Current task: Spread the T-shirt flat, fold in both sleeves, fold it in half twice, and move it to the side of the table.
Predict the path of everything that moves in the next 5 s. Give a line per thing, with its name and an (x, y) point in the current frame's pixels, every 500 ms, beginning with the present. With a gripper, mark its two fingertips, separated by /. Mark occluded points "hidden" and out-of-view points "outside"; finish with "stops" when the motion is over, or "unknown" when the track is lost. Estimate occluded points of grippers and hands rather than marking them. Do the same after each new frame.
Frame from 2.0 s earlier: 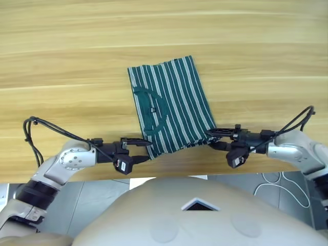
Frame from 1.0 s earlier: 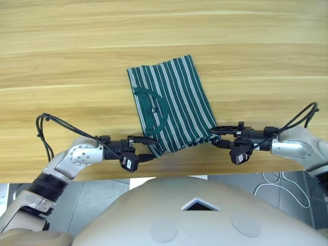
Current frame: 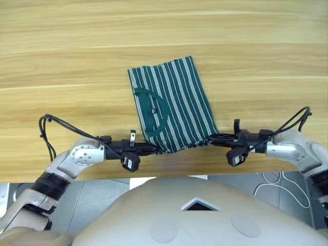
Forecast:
left gripper: (160, 148)/(159, 151) (149, 149)/(148, 152) (147, 129)/(148, 134) (147, 137)/(148, 151) (143, 145)/(144, 158) (146, 140)/(146, 156) (151, 136)/(151, 157) (158, 134)/(156, 153) (159, 137)/(157, 150) (158, 141)/(156, 146) (156, 137)/(154, 142)
right gripper: (206, 137)/(209, 142) (209, 130)/(210, 135) (206, 119)/(207, 125) (206, 122)/(207, 128) (206, 128)/(208, 134) (206, 129)/(208, 135) (206, 129)/(207, 134) (205, 128)/(207, 133) (204, 128)/(206, 133) (204, 127)/(205, 132) (206, 124)/(207, 129)

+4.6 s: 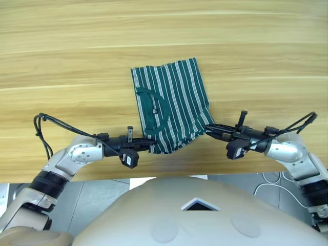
green striped T-shirt: (171, 104) (168, 106) (167, 90) (165, 79) (159, 73) (156, 70) (154, 68) (153, 66) (154, 63) (170, 53) (272, 56)
left gripper: (157, 142)/(156, 145) (155, 136)/(154, 141) (150, 102)/(151, 108) (142, 80)/(145, 86) (136, 75)/(140, 81) (131, 73)/(124, 74) (125, 71)/(103, 66) (122, 69)/(92, 60) (123, 63)/(95, 58) (123, 51)/(97, 51) (105, 37)/(81, 48)
right gripper: (203, 127)/(205, 132) (207, 123)/(208, 128) (201, 72)/(199, 81) (190, 48)/(187, 57) (178, 40)/(176, 48) (173, 48)/(169, 57) (171, 55)/(165, 67) (166, 55)/(158, 68) (158, 44)/(149, 58) (172, 35)/(166, 53) (296, 58)/(280, 67)

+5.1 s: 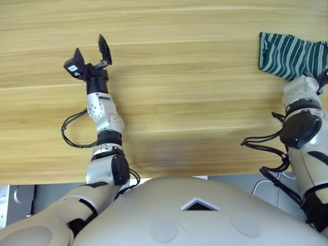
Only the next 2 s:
green striped T-shirt: (297, 57) (303, 65) (307, 72) (305, 71) (304, 71)
left gripper: (100, 34)/(77, 48) (92, 36)/(68, 49) (93, 39)/(67, 51) (128, 50)/(103, 52) (150, 56)/(124, 53)
right gripper: (327, 64)/(307, 71) (258, 30)/(241, 36) (204, 7)/(188, 12) (207, 32)/(191, 36) (209, 48)/(194, 51)

